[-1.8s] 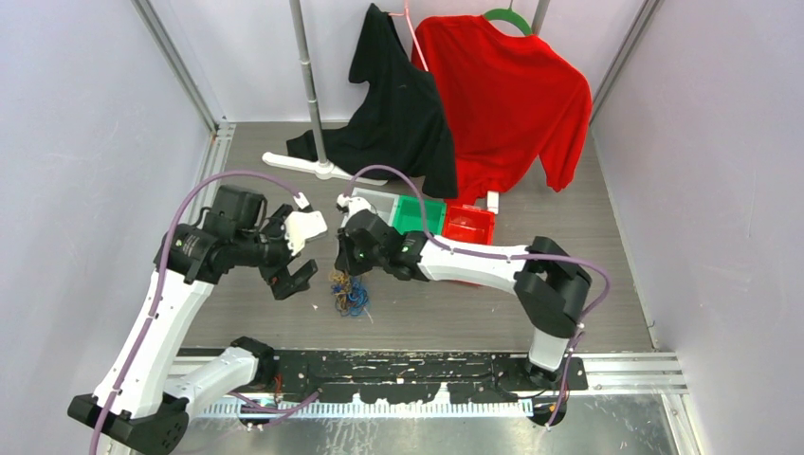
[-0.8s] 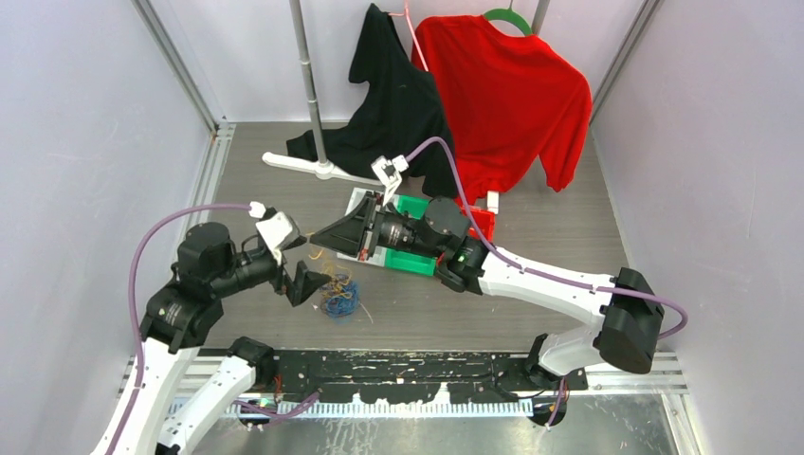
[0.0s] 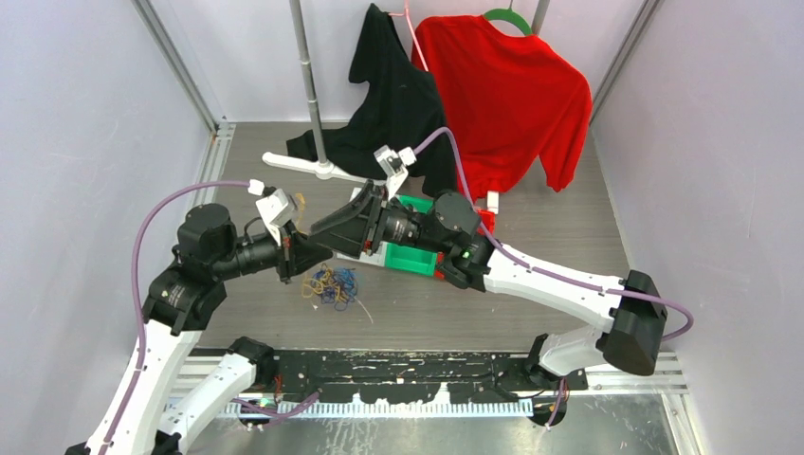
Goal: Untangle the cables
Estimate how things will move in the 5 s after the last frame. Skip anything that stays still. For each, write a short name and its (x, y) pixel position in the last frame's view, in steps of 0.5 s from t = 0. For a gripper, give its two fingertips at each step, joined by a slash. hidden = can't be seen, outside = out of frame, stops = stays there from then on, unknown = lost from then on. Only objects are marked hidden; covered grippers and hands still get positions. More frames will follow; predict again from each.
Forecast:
yellow cable: (315, 269) (316, 265) (313, 261) (308, 257) (306, 254) (303, 244) (300, 229) (282, 210) (250, 186) (209, 168) (167, 149)
yellow cable: (327, 289) (329, 293) (327, 293) (321, 291) (321, 291) (319, 290) (326, 292) (333, 303) (331, 314) (329, 308) (327, 302)
blue cable: (337, 288) (333, 292) (332, 295) (333, 296) (329, 292) (327, 289) (329, 291) (333, 298) stops
thin brown cable: (332, 288) (331, 292) (330, 292) (328, 292) (326, 288) (325, 287) (329, 290) (332, 294) (332, 293) (321, 275) (311, 257)
robot's left gripper: (332, 250)/(332, 250) (331, 247)/(332, 247) (332, 245)/(332, 246) (330, 239)/(330, 239) (330, 238)/(330, 239) (331, 236)/(331, 236) (330, 229)/(330, 230) (319, 206)/(319, 207) (280, 140)/(280, 141) (188, 38)/(190, 39) outside
robot's right gripper: (308, 237)/(311, 228) (338, 271)/(348, 246) (301, 253)/(310, 234) (314, 267)/(327, 251) (340, 258)/(353, 229) (308, 269)/(314, 238) (298, 261)/(306, 247) (306, 280)/(318, 268) (310, 297)/(324, 282) (317, 302)/(331, 289) (335, 294)/(335, 294)

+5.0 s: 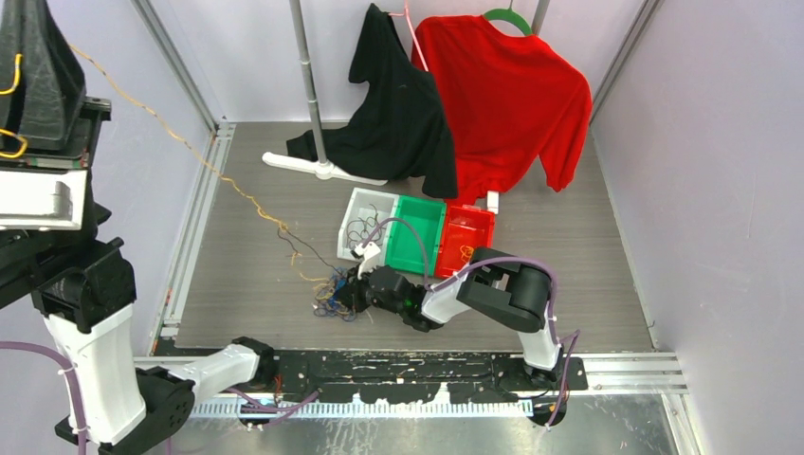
yellow cable: (163, 147) (104, 153) (183, 176) (242, 196) (265, 217) (264, 206) (269, 209) (323, 218) (392, 228) (443, 231) (453, 216)
yellow cable: (327, 302) (334, 299) (331, 303) (329, 307) (329, 333) (331, 341) stops
thin brown cable: (310, 255) (307, 267) (312, 271) (315, 273) stops
robot's left gripper: outside outside (165, 27)/(167, 28) (299, 150)/(299, 151) (310, 175)/(311, 176) (315, 178)/(316, 179) (314, 174)/(314, 175) (311, 185)/(311, 186) (343, 224)/(352, 261) (318, 237)/(324, 282) (310, 234)/(319, 280)
robot's right gripper: (335, 294)/(336, 293) (339, 290)/(341, 289) (330, 297)/(349, 285) (329, 287)/(349, 262) (320, 283)/(336, 250) (285, 270)/(301, 237) (260, 250)/(276, 221) (317, 218)/(317, 218) (383, 182)/(383, 182) (450, 188)/(450, 188) (487, 183)/(487, 183)

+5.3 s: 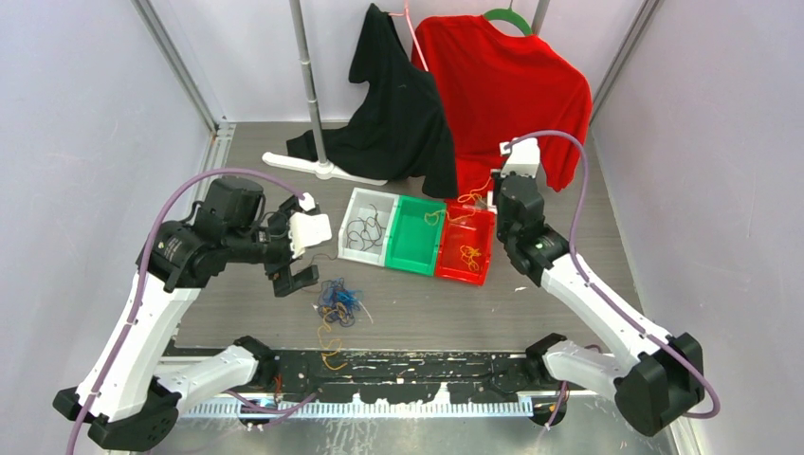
yellow cable: (460, 207) (471, 213) (464, 227) (463, 232) (463, 242) (461, 246) (461, 250) (462, 250) (462, 250) (464, 241) (464, 241)
robot's left gripper: (309, 235)/(318, 281) (309, 233)/(318, 279) (310, 233)/(319, 279) (310, 233)/(319, 279) (310, 233)/(318, 279) (310, 233)/(318, 279) (309, 231)/(318, 278) (308, 230)/(317, 276) (306, 232)/(316, 277) (298, 234)/(309, 276) (284, 243)/(298, 280)
robot's right gripper: (512, 172)/(512, 172) (520, 182)/(520, 182) (518, 195)/(518, 195) (495, 213)/(499, 212) (475, 214)/(487, 213) (462, 211)/(483, 212) (454, 214)/(462, 216) (460, 225)/(461, 225) (459, 213)/(474, 218) (385, 242)/(401, 239) (341, 297)/(354, 288)

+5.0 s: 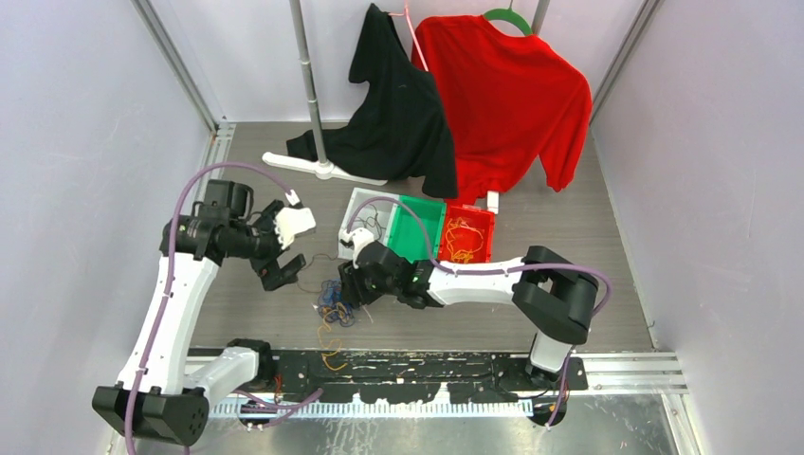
yellow cable: (332, 341) (333, 337) (331, 337) hidden hidden (339, 299) (347, 287) (339, 269) (333, 256) (308, 229) (296, 212)
blue cable: (335, 303) (337, 300) (337, 299) (339, 296) (342, 294) (340, 298) (346, 293) (351, 284) (350, 283) (336, 288) (330, 289)
thin brown cable: (318, 274) (326, 282) (326, 272) (327, 270) (328, 270) (327, 271) (331, 273) (343, 275) (345, 274) (328, 271) (326, 270)
robot's left gripper: (284, 242)/(298, 279) (304, 283)/(306, 319) (295, 266)/(306, 299) (280, 239)/(297, 269) (282, 240)/(297, 272) (289, 243)/(301, 279) (310, 254)/(320, 292) (325, 245)/(336, 275) (334, 248)/(334, 249) (318, 221)/(318, 222) (315, 211)/(316, 212)
robot's right gripper: (341, 297)/(354, 288) (344, 281)/(349, 278) (341, 307)/(358, 289) (319, 356)/(328, 333) (326, 337)/(326, 337) (342, 287)/(342, 287) (324, 239)/(324, 239) (306, 226)/(306, 226) (308, 223)/(313, 217) (357, 244)/(370, 224) (319, 269)/(328, 242)

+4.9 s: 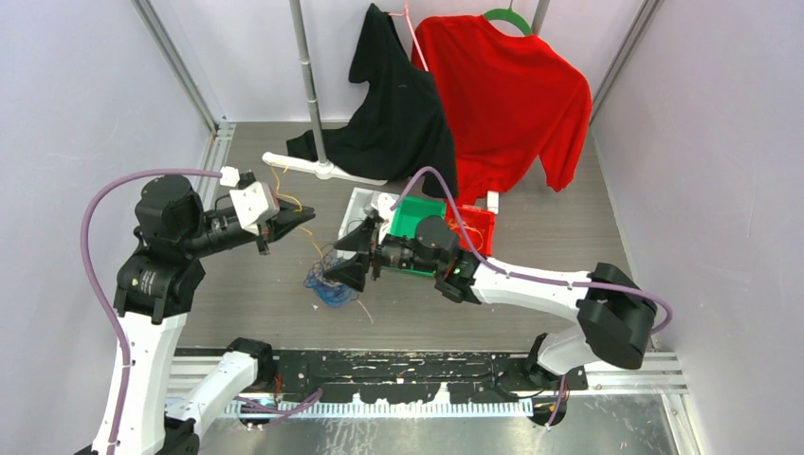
yellow cable: (297, 214) (290, 198) (279, 176) (243, 125) (177, 61) (183, 79) (247, 153) (287, 208) (294, 211) (315, 215) (372, 218)
thin brown cable: (327, 269) (320, 277) (312, 287) (306, 283) (308, 290) stops
robot's left gripper: (315, 211)/(316, 212) (314, 205)/(315, 206) (307, 175)/(307, 176) (265, 80)/(266, 81) outside outside (263, 112)/(264, 113) (290, 158)/(291, 159) (297, 166)/(298, 167) (314, 208)/(315, 208) (326, 236)/(333, 277)
robot's right gripper: (325, 270)/(335, 244) (300, 251)/(307, 235) (294, 279)/(303, 263) (307, 286)/(319, 270) (311, 290)/(324, 275) (313, 289)/(330, 270) (309, 265)/(327, 237) (318, 244)/(337, 216) (319, 225)/(322, 220) (336, 197)/(336, 197) (371, 175)/(371, 175)

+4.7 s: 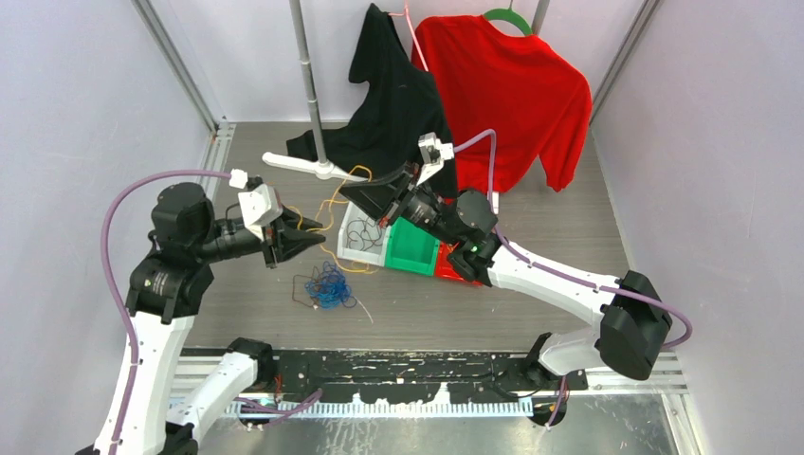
yellow cable: (337, 220) (405, 216) (439, 222) (463, 230) (466, 239) (461, 250) (461, 253) (462, 252) (464, 251) stops
robot's left gripper: (324, 226)/(327, 236) (316, 245)/(324, 290) (305, 243)/(316, 288) (304, 239)/(316, 284) (305, 237)/(316, 282) (303, 237)/(315, 282) (302, 237)/(315, 282) (303, 234)/(317, 275) (300, 230)/(315, 270) (303, 229)/(318, 267) (296, 249)/(312, 267)
robot's right gripper: (342, 186)/(342, 186) (412, 176)/(412, 176) (469, 185)/(469, 185) (498, 192)/(498, 192) (516, 209)/(516, 209) (485, 219)/(485, 219) (472, 212)/(472, 212) (462, 222)/(476, 219) (456, 205)/(478, 202) (455, 253)/(466, 251) (379, 263)/(395, 258)

